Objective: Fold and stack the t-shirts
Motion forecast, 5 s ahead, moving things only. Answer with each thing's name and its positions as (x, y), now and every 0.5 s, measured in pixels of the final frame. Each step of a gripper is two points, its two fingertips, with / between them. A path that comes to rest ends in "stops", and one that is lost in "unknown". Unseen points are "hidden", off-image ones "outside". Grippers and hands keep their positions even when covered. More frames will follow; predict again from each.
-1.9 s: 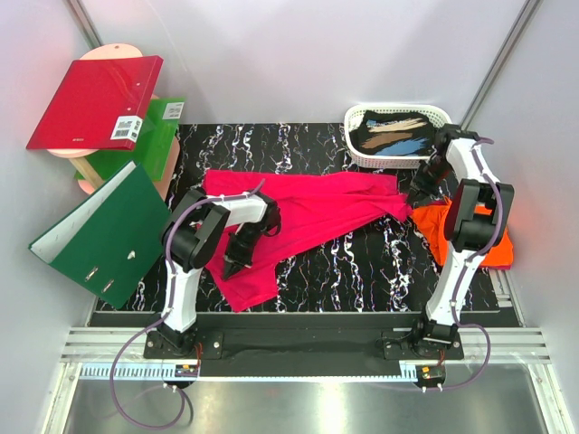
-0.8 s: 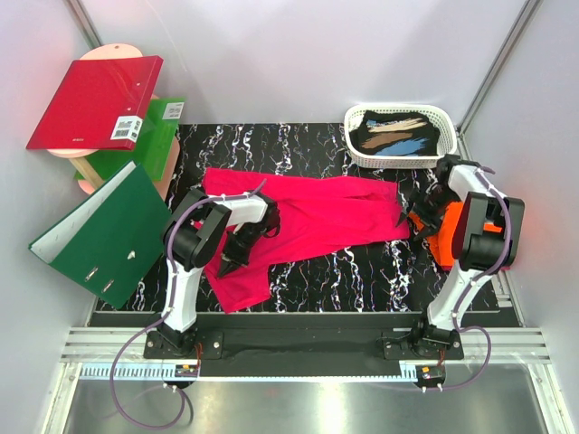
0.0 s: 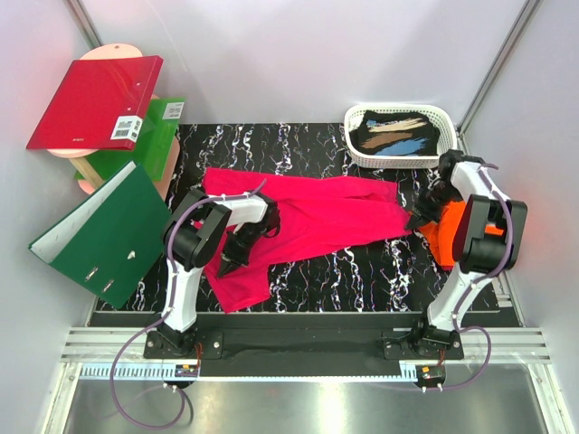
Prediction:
red t-shirt: (289, 223) (290, 226) (291, 227) (291, 228) (291, 228) (291, 230) (291, 232) stops
robot's left gripper: (218, 276)/(218, 276) (217, 275)/(217, 275) (200, 266)/(228, 279) (207, 258)/(235, 269) (207, 259)/(235, 271) (205, 261)/(232, 275) (212, 252)/(238, 266) (206, 255)/(233, 269) (212, 245)/(240, 255) (242, 220)/(242, 220) (248, 217)/(248, 217)
robot's right gripper: (406, 229)/(406, 229) (400, 265)/(400, 265) (397, 217)/(422, 233) (389, 208)/(407, 223) (390, 203)/(390, 204) (390, 195)/(390, 195) (392, 195)/(392, 195) (400, 242)/(400, 242) (396, 209)/(420, 224) (389, 205)/(389, 205) (369, 224)/(369, 224)

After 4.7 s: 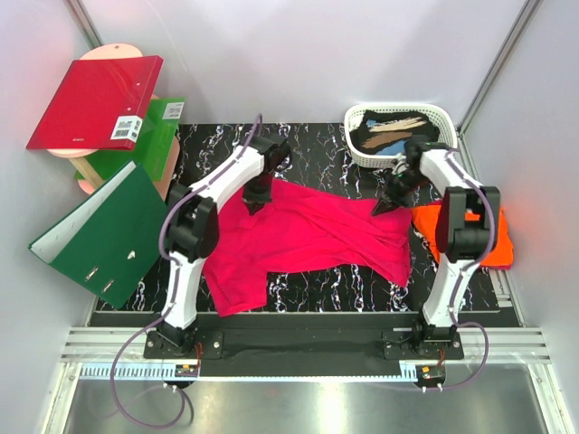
robot's left gripper: (251, 214)/(251, 214) (245, 215)/(245, 215) (235, 207)/(246, 208) (216, 230)/(246, 235) (230, 226)/(256, 231) (244, 228)/(245, 228) (239, 221)/(239, 221) (221, 232)/(246, 239) (219, 238)/(252, 240) (222, 305)/(253, 299) (235, 317)/(245, 314)
robot's right gripper: (373, 215)/(373, 215) (372, 219)/(372, 219) (373, 208)/(373, 208) (373, 178)/(390, 180) (373, 180)/(390, 182) (370, 184)/(388, 187) (367, 187)/(384, 191) (365, 190)/(382, 193) (357, 194)/(384, 200) (376, 211)/(397, 228) (376, 222)/(398, 239)

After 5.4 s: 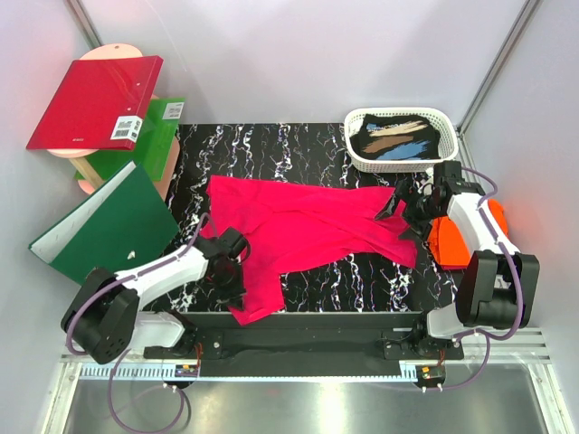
robot's left gripper: (243, 308)/(243, 308) (231, 306)/(258, 301) (226, 301)/(249, 296) (222, 317)/(243, 313) (229, 307)/(251, 305) (229, 305)/(254, 303) (235, 306)/(249, 305) (241, 309)/(241, 309) (228, 308)/(250, 308) (232, 312)/(249, 312) (238, 313)/(238, 313)

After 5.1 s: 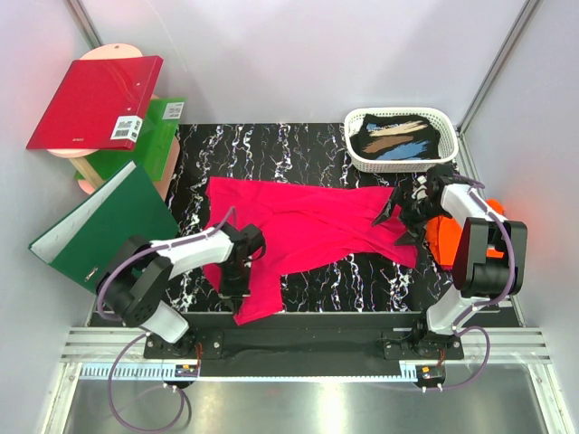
red t-shirt: (295, 234) (295, 234) (295, 233) (298, 229) (302, 222) (304, 215) stops
robot's left gripper: (237, 312)/(237, 312) (236, 307)/(236, 307) (234, 302)/(235, 302) (229, 293)/(229, 293) (230, 253)/(230, 253) (232, 203)/(232, 203) (231, 199)/(231, 199) (210, 201)/(237, 193) (207, 196)/(236, 189) (240, 214)/(240, 214) (247, 221)/(247, 221)
robot's right gripper: (374, 225)/(394, 243) (411, 234)/(427, 259) (406, 249)/(413, 262) (409, 250)/(409, 250) (411, 224)/(411, 224) (408, 201)/(408, 201) (392, 192)/(392, 192) (397, 199)/(397, 199) (396, 216)/(407, 232) (408, 186)/(425, 206) (405, 188)/(420, 209)

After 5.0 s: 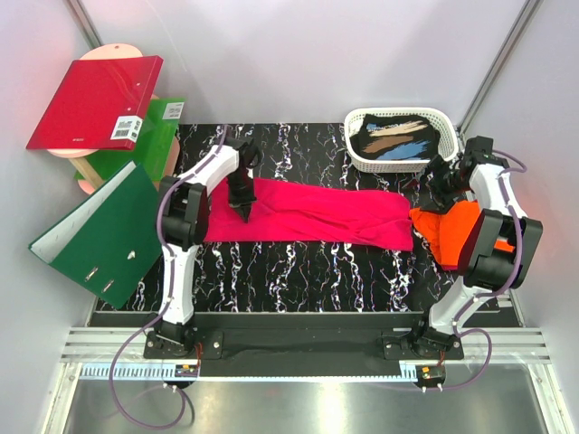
white plastic basket: (401, 140) (401, 140) (401, 140) (401, 140) (401, 140) (401, 140) (401, 140) (401, 140) (399, 147) (395, 161) (394, 162)
black t-shirt with brushstroke print: (395, 137) (395, 137) (395, 137) (395, 137) (395, 137) (395, 137) (395, 137) (395, 138) (395, 145) (393, 158) (392, 159)
robot's left gripper: (247, 221)/(247, 221) (251, 199)/(251, 199) (252, 177)/(252, 177) (239, 214)/(239, 214) (260, 189)/(260, 189) (271, 176)/(271, 176) (250, 198)/(265, 195) (262, 220)/(262, 220) (254, 213)/(254, 213) (253, 198)/(253, 198) (238, 182)/(263, 175)
robot's right gripper: (405, 188)/(420, 209) (403, 188)/(418, 208) (401, 188)/(416, 207) (399, 190)/(413, 209) (399, 189)/(413, 210) (399, 188)/(412, 208) (386, 188)/(386, 188) (376, 197)/(376, 197) (386, 219)/(386, 219) (371, 240)/(371, 240) (372, 208)/(372, 208)

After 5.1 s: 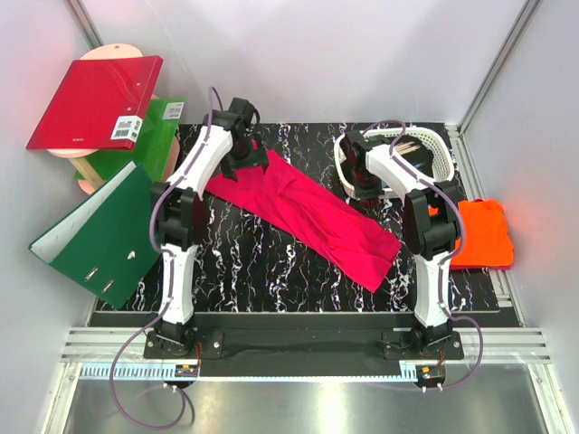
white plastic basket: (394, 162) (406, 147) (421, 136) stops
black t-shirt with brushstroke print: (392, 159) (405, 147) (417, 134) stops
robot's left gripper: (238, 180)/(263, 173) (238, 184)/(265, 177) (235, 195)/(263, 189) (242, 215)/(262, 212) (273, 225)/(273, 225) (275, 206)/(275, 206) (266, 203)/(274, 201) (251, 200)/(273, 195) (219, 196)/(243, 189) (217, 199)/(241, 193) (216, 201)/(241, 195)
robot's right gripper: (373, 208)/(373, 208) (380, 185)/(380, 185) (426, 181)/(426, 181) (415, 192)/(415, 192) (394, 220)/(394, 220) (379, 235)/(379, 235) (378, 246)/(378, 246) (310, 156)/(333, 157) (285, 170)/(301, 177) (289, 181)/(289, 181) (300, 170)/(300, 170)

